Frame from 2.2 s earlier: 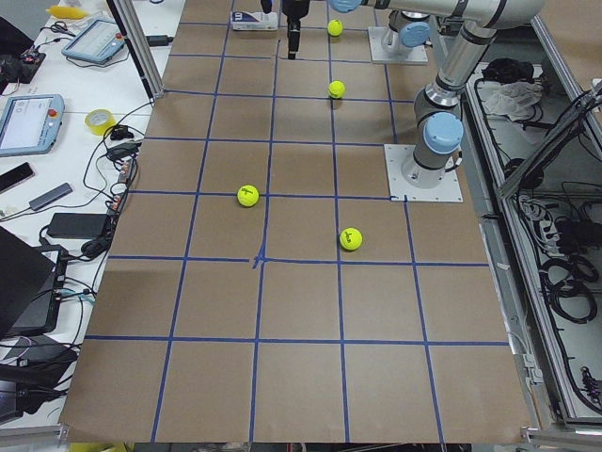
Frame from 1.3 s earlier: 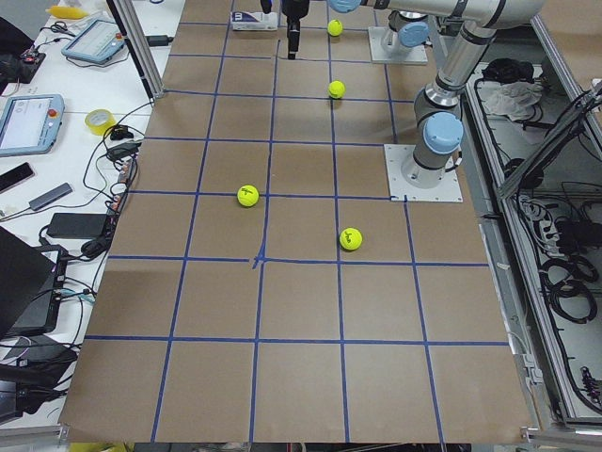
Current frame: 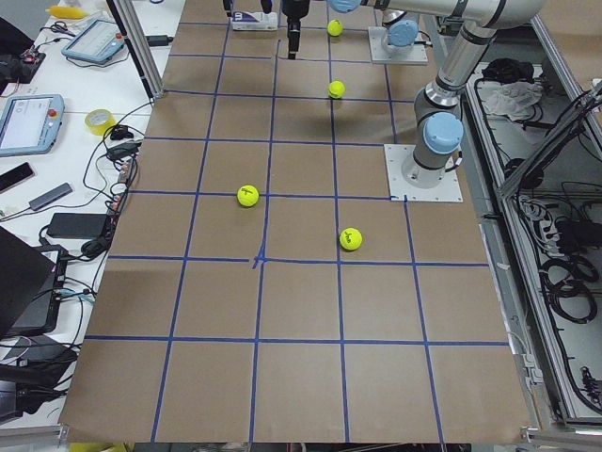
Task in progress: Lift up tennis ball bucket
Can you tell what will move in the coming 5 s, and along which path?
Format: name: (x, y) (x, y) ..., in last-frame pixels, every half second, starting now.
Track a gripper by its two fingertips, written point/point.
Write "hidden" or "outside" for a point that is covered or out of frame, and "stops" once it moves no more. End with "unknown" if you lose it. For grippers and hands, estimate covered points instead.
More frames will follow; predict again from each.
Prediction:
white tennis ball can: (255, 21) (255, 21) (255, 20) (255, 19) (255, 27) (255, 38) (254, 55) (254, 75) (257, 86) (259, 97) (261, 103)
robot's right gripper: (231, 15)/(232, 2) (237, 22)/(236, 11) (238, 27)/(238, 16) (239, 26)/(238, 18) (233, 24)/(231, 15) (241, 41)/(232, 33) (248, 66)/(235, 59) (257, 91)/(240, 87) (264, 100)/(247, 99) (270, 108)/(251, 108) (271, 108)/(249, 107)

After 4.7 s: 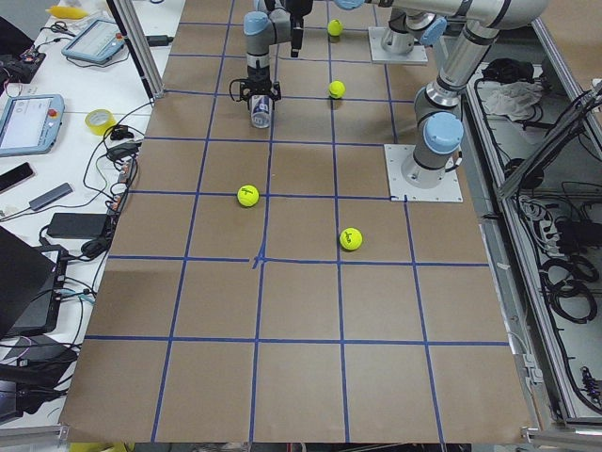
white tennis ball can: (261, 103) (261, 103) (261, 103) (261, 103) (261, 103) hidden hidden hidden hidden hidden (250, 73)
robot's left gripper: (294, 58)/(293, 39) (294, 58)/(293, 39) (294, 60)/(293, 41) (282, 76)/(283, 54) (266, 111)/(266, 88) (266, 121)/(265, 99) (263, 118)/(262, 96) (262, 97)/(261, 93) (259, 77)/(259, 75) (258, 59)/(258, 58) (253, 62)/(253, 61)
robot's right gripper: (272, 110)/(251, 110) (266, 101)/(243, 99) (256, 63)/(237, 58) (254, 22)/(243, 14) outside outside outside stops

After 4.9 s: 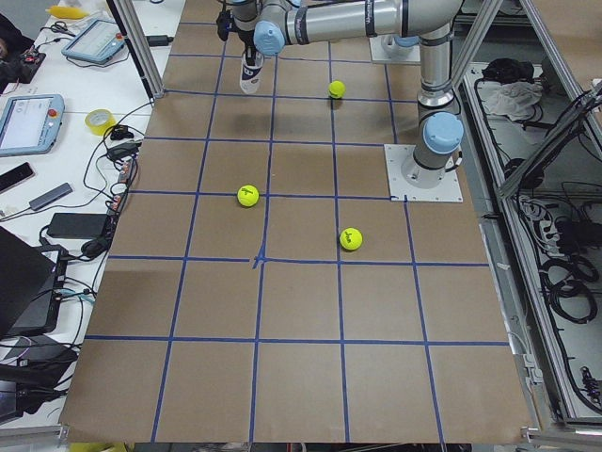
white tennis ball can: (251, 71) (248, 80) (244, 89) (245, 94) stops
robot's left gripper: (254, 59)/(254, 58) (252, 71)/(252, 70) (249, 79)/(249, 78) (248, 81)/(248, 80) (252, 82)/(252, 81) (251, 82)/(252, 81) (249, 85)/(254, 71) (249, 65)/(256, 50) (271, 41)/(278, 25) (293, 43)/(299, 26) (285, 50)/(288, 32)

